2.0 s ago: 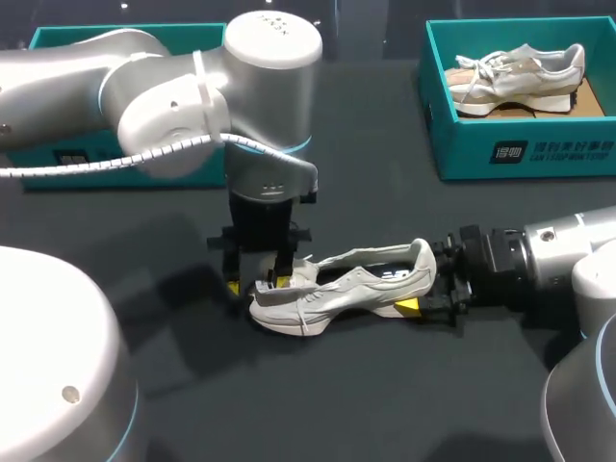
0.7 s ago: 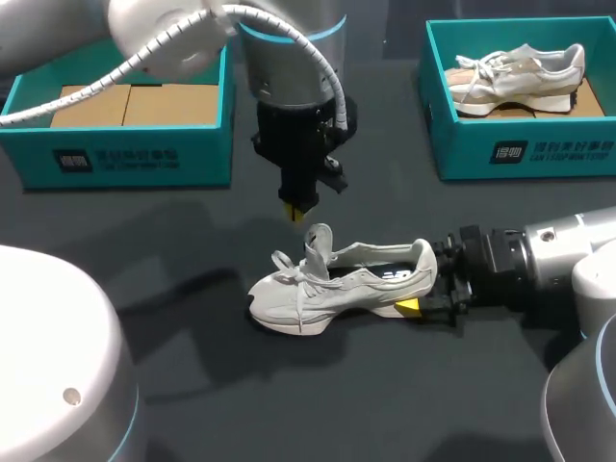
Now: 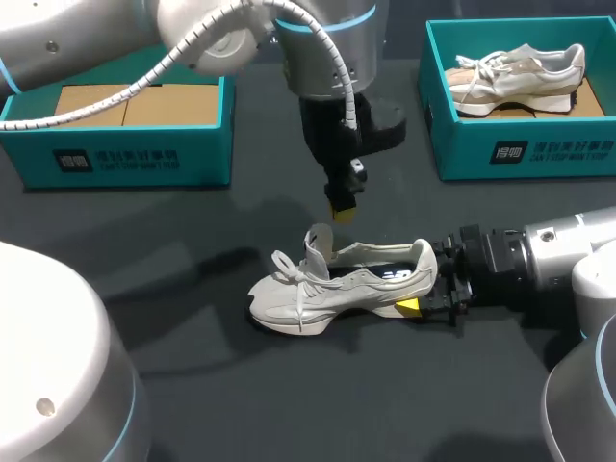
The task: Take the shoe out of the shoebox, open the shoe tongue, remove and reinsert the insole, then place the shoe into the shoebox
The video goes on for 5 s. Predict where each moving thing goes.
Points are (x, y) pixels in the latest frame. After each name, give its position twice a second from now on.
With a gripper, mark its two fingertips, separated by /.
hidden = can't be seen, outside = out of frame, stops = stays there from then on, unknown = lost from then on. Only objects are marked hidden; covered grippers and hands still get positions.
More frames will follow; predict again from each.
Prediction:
black and blue insole: (346, 286) (346, 286) (346, 286) (346, 286) (346, 286) (346, 287) (346, 286) (346, 283) (345, 279) (345, 275) (353, 270)
robot's left gripper: (343, 219)/(343, 219) (361, 245)/(361, 245) (371, 255)/(371, 255) (372, 270)/(372, 270) (369, 287)/(369, 288) (367, 283)/(371, 306) (367, 290)/(369, 298) (366, 285)/(367, 286) (360, 277)/(360, 277) (351, 269)/(351, 269) (364, 259)/(364, 259)

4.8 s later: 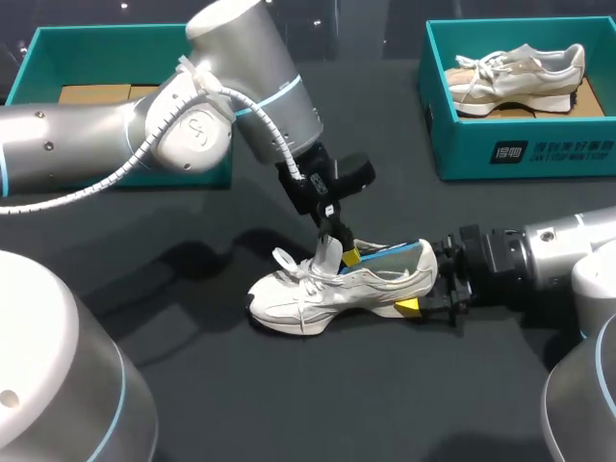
black and blue insole: (346, 272) (364, 266) (368, 265) (371, 262) (374, 259) (378, 256) (383, 251) (394, 240) (408, 216) (428, 176) (432, 147)
robot's left gripper: (354, 264)/(354, 264) (378, 251)/(378, 252) (383, 249)/(387, 261) (383, 253)/(391, 276) (394, 253)/(399, 265) (404, 239)/(405, 242) (399, 241)/(404, 252) (420, 229)/(421, 231) (439, 201)/(440, 203) (453, 174)/(454, 176) (452, 130)/(453, 131)

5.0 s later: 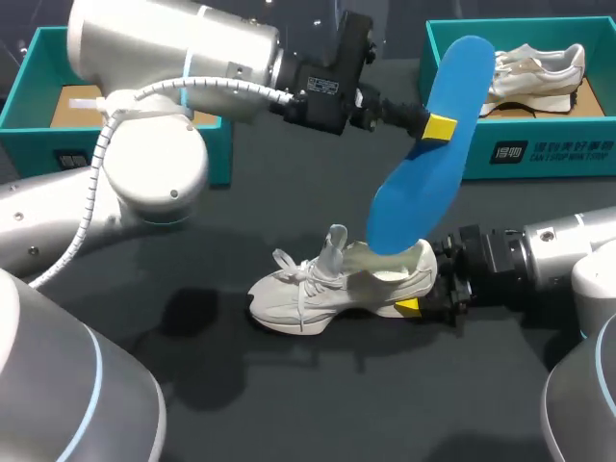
black and blue insole: (432, 147) (412, 130) (390, 123) (368, 129) (358, 133) stops
robot's left gripper: (452, 130)/(453, 131) (438, 98)/(439, 99) (404, 101)/(405, 102) (377, 110)/(378, 111) (372, 112)/(373, 113) stops
robot's right gripper: (396, 307)/(392, 268) (396, 307)/(392, 268) (396, 307)/(392, 268) (396, 307)/(392, 268) (397, 307)/(393, 268) (408, 311)/(405, 270) (430, 299)/(428, 262) (424, 284)/(428, 249) (425, 285)/(429, 249) (420, 277)/(420, 238) (393, 262)/(391, 223)

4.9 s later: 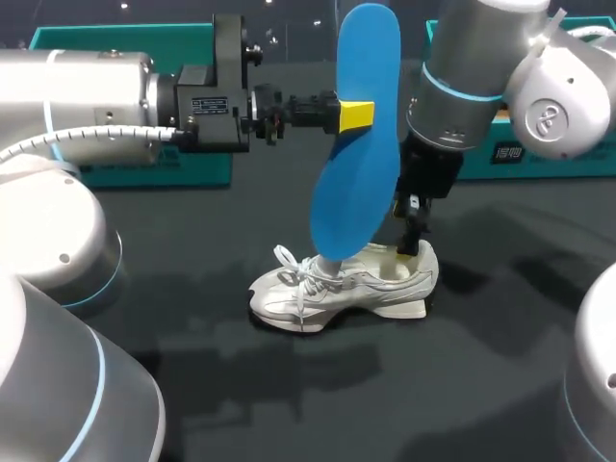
white sneaker: (345, 287) (345, 287) (345, 287) (340, 278) (331, 265) (330, 260) (330, 257) (336, 260) (343, 264) (350, 268) (350, 268)
robot's right gripper: (398, 263)/(397, 224) (381, 267)/(379, 229) (372, 267)/(370, 245) (366, 258)/(366, 256) (360, 251)/(361, 249) (367, 254)/(368, 252) (357, 263)/(359, 262) (360, 269)/(362, 268) (368, 274)/(370, 274) (371, 281)/(373, 281) (355, 277)/(380, 276)

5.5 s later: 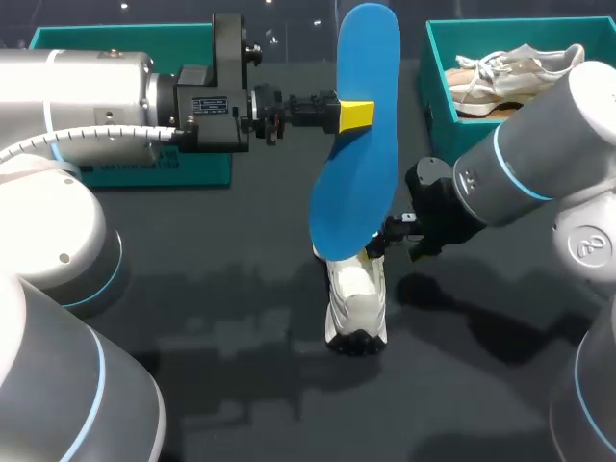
black and blue insole: (358, 133) (358, 130) (355, 115) (352, 107) (349, 124) (349, 142) (352, 153) (348, 158) (361, 164) (370, 167) (379, 169)
robot's left gripper: (371, 112)/(372, 113) (371, 112)/(372, 113) (367, 99)/(368, 102) (360, 107)/(361, 111) (354, 121)/(354, 126) (359, 151)/(359, 154) (359, 166)/(359, 168) (356, 171)/(356, 174) (369, 179)/(369, 181) (379, 181)/(379, 183) (390, 182)/(390, 184)
robot's right gripper: (362, 260)/(405, 258) (371, 231)/(410, 237) (388, 204)/(417, 218) (396, 197)/(422, 215) (409, 175)/(430, 198) (408, 162)/(423, 188) (416, 147)/(426, 177) (420, 135)/(427, 165) (407, 132)/(414, 164) (391, 140)/(397, 165) (378, 153)/(380, 168)

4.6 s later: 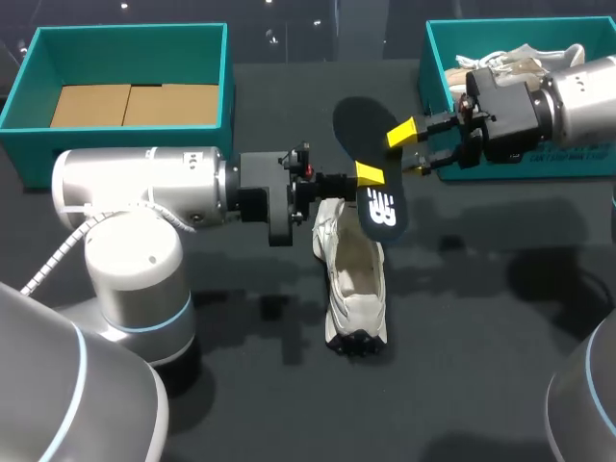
black and blue insole: (372, 167) (380, 169) (380, 166) (380, 167) (383, 180) (380, 184) (378, 187) stops
robot's left gripper: (382, 181)/(382, 184) (391, 183)/(391, 185) (392, 183)/(391, 185) (387, 181)/(383, 193) (339, 149)/(320, 191) (321, 140)/(298, 184) (309, 109)/(277, 153) (310, 91)/(273, 136) (329, 40)/(279, 80) (363, 36)/(304, 64) (388, 47)/(325, 64)
robot's right gripper: (387, 143)/(393, 166) (377, 155)/(380, 168) (376, 161)/(377, 168) (377, 163)/(377, 165) (377, 180)/(377, 182) (376, 181)/(376, 183) (373, 187)/(373, 189) stops

